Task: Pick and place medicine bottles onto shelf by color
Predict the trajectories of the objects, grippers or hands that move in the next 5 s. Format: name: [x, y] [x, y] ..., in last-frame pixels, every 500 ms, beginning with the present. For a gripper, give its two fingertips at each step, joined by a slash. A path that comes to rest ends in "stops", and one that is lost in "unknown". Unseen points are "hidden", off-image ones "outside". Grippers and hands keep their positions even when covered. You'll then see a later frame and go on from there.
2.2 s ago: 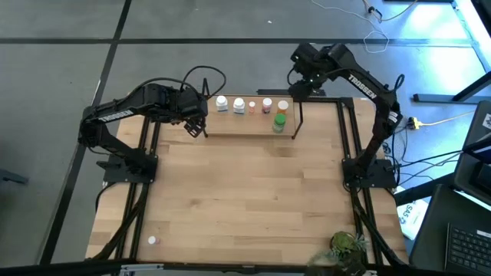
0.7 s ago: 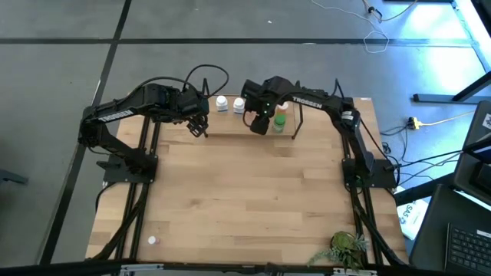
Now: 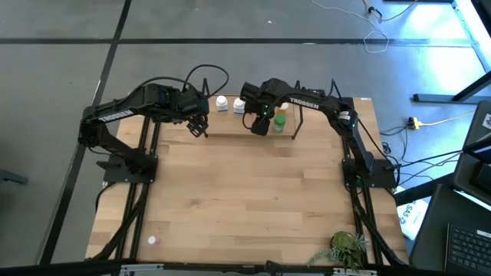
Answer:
robot's left gripper: [186, 106]/[197, 117] [186, 106]/[197, 117] [186, 107]/[197, 118] [180, 117]/[191, 128] [168, 111]/[181, 119] [158, 95]/[172, 100] [159, 93]/[173, 95] [162, 94]/[175, 97] [167, 97]/[179, 100] [169, 100]/[180, 103] [169, 103]/[180, 107]
robot's right gripper: [262, 124]/[265, 118] [262, 124]/[264, 117] [261, 123]/[264, 114] [255, 109]/[259, 100] [257, 112]/[260, 101] [259, 121]/[259, 109] stops

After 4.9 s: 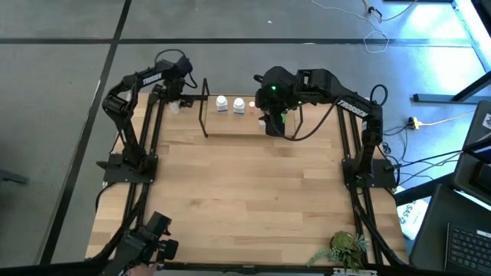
small white bottle: [174, 108] [174, 108] [173, 109] [173, 90] hidden hidden hidden hidden hidden hidden hidden
robot's left gripper: [169, 104]/[180, 107] [171, 103]/[178, 106] [171, 105]/[176, 107] [171, 85]/[177, 87] [188, 82]/[193, 86] [214, 103]/[217, 109] [233, 118]/[235, 124] [238, 121]/[239, 127] stops

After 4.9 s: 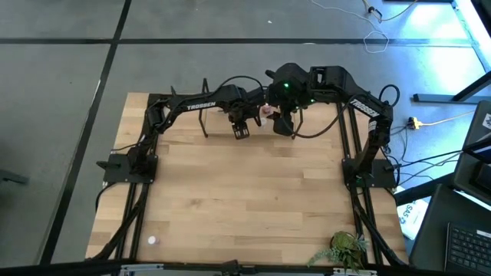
robot's left gripper: [238, 120]/[240, 127] [238, 120]/[240, 127] [239, 120]/[241, 126] [239, 119]/[241, 126] [239, 116]/[241, 125] [237, 115]/[239, 126] [222, 117]/[226, 128] [195, 134]/[203, 144] [169, 177]/[178, 186] [153, 204]/[162, 214] [155, 223]/[162, 234]
robot's right gripper: [267, 118]/[269, 106] [265, 116]/[267, 104] [262, 114]/[264, 102] [262, 114]/[264, 102] [262, 114]/[264, 102] [262, 114]/[264, 102] [262, 114]/[264, 102] [261, 114]/[263, 102] [261, 113]/[263, 101] [259, 113]/[261, 100] [258, 137]/[253, 124]

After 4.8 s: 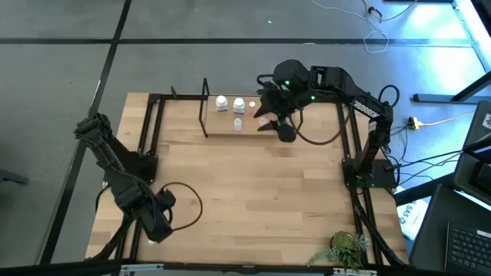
pink bottle with white cap: [154, 240] hidden hidden hidden hidden hidden hidden hidden hidden [194, 150] [211, 126]
robot's left gripper: [154, 216]/[161, 226] [154, 228]/[160, 238] [150, 233]/[155, 243] [153, 233]/[159, 243] [153, 234]/[159, 244] [149, 237]/[153, 244] [150, 239]/[152, 243] [151, 224]/[154, 228] [173, 193]/[175, 197] [193, 151]/[195, 154] [207, 120]/[209, 123]
robot's right gripper: [257, 129]/[254, 116] [257, 137]/[252, 125] [258, 137]/[252, 125] [258, 137]/[252, 125] [258, 137]/[252, 125] [258, 137]/[252, 125] [258, 137]/[252, 125] [258, 137]/[254, 125] [259, 117]/[259, 104] [260, 111]/[262, 98] [260, 107]/[263, 95]

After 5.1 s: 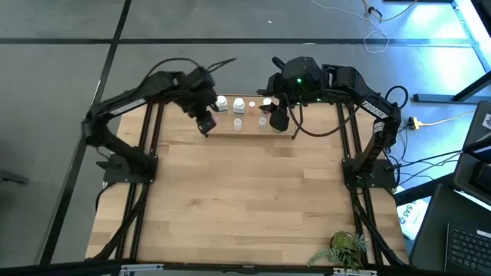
robot's left gripper: [209, 117]/[212, 121] [214, 119]/[216, 122] [214, 120]/[216, 124] [216, 122]/[218, 126] [216, 122]/[217, 126] [215, 122]/[216, 126] [215, 123]/[216, 127] [216, 124]/[217, 128] [216, 124]/[218, 129] [218, 117]/[220, 123] [216, 118]/[219, 124]

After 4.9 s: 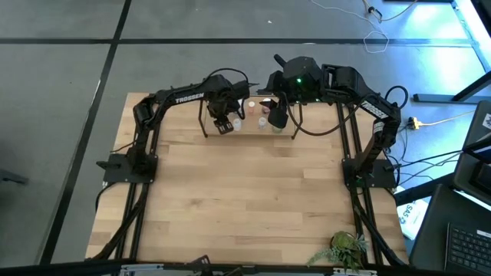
robot's left gripper: [216, 118]/[219, 124] [218, 110]/[220, 117] [210, 107]/[213, 112] [191, 111]/[191, 111] [166, 119]/[166, 119] [151, 121]/[151, 121] [146, 125]/[146, 125] [159, 130]/[159, 130] [175, 136]/[175, 136] [179, 139]/[179, 139] [188, 147]/[188, 147]
robot's right gripper: [260, 103]/[264, 90] [260, 103]/[264, 90] [260, 103]/[264, 90] [260, 103]/[264, 90] [256, 99]/[261, 87] [259, 101]/[261, 94] [288, 108]/[288, 107] [317, 123]/[317, 123] [327, 137]/[327, 137] [334, 147]/[334, 147] [332, 163]/[331, 163]

